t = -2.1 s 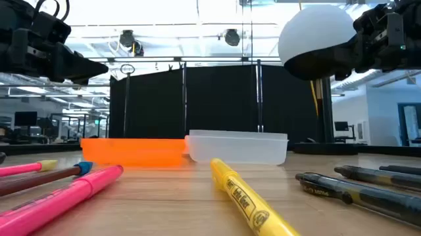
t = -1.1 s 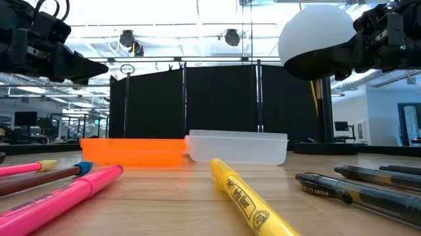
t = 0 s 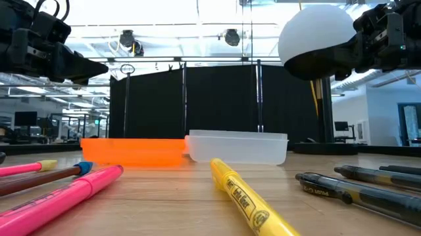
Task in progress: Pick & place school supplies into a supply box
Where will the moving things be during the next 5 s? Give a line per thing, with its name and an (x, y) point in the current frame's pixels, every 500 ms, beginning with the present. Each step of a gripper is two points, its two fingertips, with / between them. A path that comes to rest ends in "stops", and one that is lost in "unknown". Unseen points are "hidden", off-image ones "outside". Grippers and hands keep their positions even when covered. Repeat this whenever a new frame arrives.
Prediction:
robot's left gripper: (108, 69)/(105, 68) (108, 69)/(105, 67) (108, 69)/(105, 67) (108, 69)/(105, 67) (108, 68)/(105, 67) (109, 70)/(107, 67) (111, 80)/(111, 76) (108, 56)/(108, 54) (61, 55)/(62, 55) outside outside

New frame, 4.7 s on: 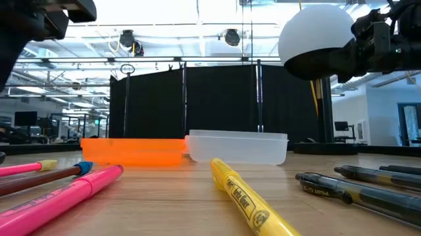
black-handled scissors: (1, 158) (1, 158) (1, 158) (3, 158) (5, 159) (2, 137) (43, 66) (169, 61) (214, 84) (217, 115) (212, 124)
robot's left gripper: outside outside outside outside outside outside (70, 71)/(74, 70) (203, 55)/(205, 53) (232, 100)/(234, 98) (221, 114)/(224, 113) (218, 121)/(220, 120)
robot's right gripper: (312, 74)/(312, 74) (312, 66)/(312, 66) (312, 65)/(312, 65) (312, 66)/(312, 66) (312, 66)/(312, 66) (312, 69)/(312, 69) (312, 69)/(312, 69) (312, 70)/(312, 70) (311, 72)/(311, 72) stops

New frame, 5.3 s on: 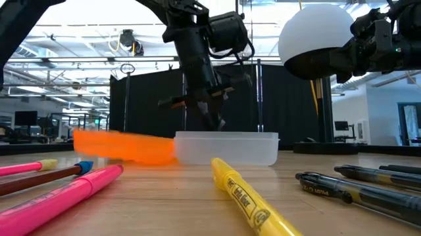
robot's left gripper: (217, 136)/(219, 135) (216, 141)/(223, 140) (221, 123)/(235, 118) outside outside (117, 44)/(117, 44) (111, 66)/(111, 66) (108, 96)/(107, 96) (118, 101)/(118, 101) (122, 89)/(122, 90) (124, 76)/(124, 76)
robot's right gripper: (311, 74)/(311, 74) (311, 75)/(311, 75) (311, 76)/(311, 76) (311, 75)/(311, 75) (321, 67)/(321, 67) (323, 64)/(323, 64) (322, 52)/(322, 52) (317, 49)/(317, 49) (294, 56)/(294, 56) outside outside

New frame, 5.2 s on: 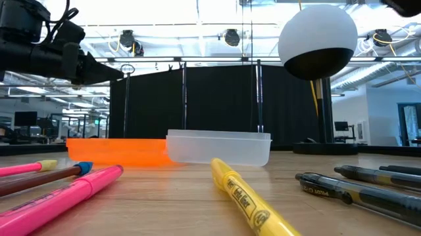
black pen: (407, 170) (407, 170) (407, 170) (404, 170) (402, 168) (372, 150) (291, 102) (209, 55) (204, 107) (224, 130) hidden
robot's right gripper: outside outside outside outside outside outside (368, 79)/(370, 81) (203, 57)/(204, 59) (200, 112)/(201, 113) (224, 146)/(226, 147) (221, 145)/(231, 151)

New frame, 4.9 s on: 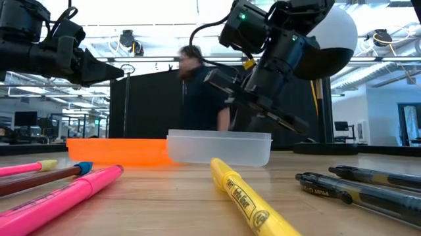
robot's left gripper: (125, 72)/(125, 71) (125, 72)/(125, 71) (125, 74)/(124, 72) (124, 77)/(124, 75) (124, 80)/(123, 78) (121, 83)/(122, 83) (104, 45)/(104, 45) (97, 46)/(98, 46) (54, 105)/(69, 107) (48, 110)/(72, 114) (50, 130)/(67, 135)
robot's right gripper: (223, 149)/(231, 153) (227, 66)/(235, 77) (281, 50)/(285, 54) (295, 62)/(295, 62) (302, 49)/(302, 49) (326, 44)/(326, 44) (326, 48)/(326, 48) stops

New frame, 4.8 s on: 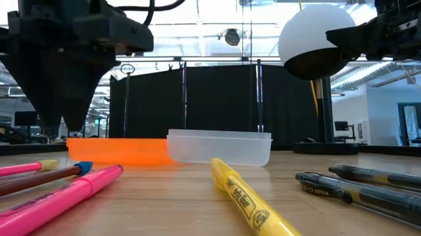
pink pencil with yellow eraser: (25, 168) (22, 168) (22, 168) (82, 140) (143, 111) (193, 94) (202, 122) (203, 130) (200, 134) hidden (203, 130)
robot's left gripper: (53, 124)/(71, 127) (28, 162)/(44, 169) (36, 180)/(49, 187) (49, 173)/(52, 174) (151, 45)/(152, 44) (216, 102)/(217, 102) (219, 128)/(221, 127) (216, 129)/(218, 129) (210, 131)/(212, 131) (212, 148)/(214, 147) (212, 135)/(221, 131)
robot's right gripper: (326, 48)/(326, 48) (326, 48)/(326, 48) (326, 48)/(326, 48) (326, 53)/(326, 53) (326, 55)/(326, 55) (327, 59)/(327, 59) stops

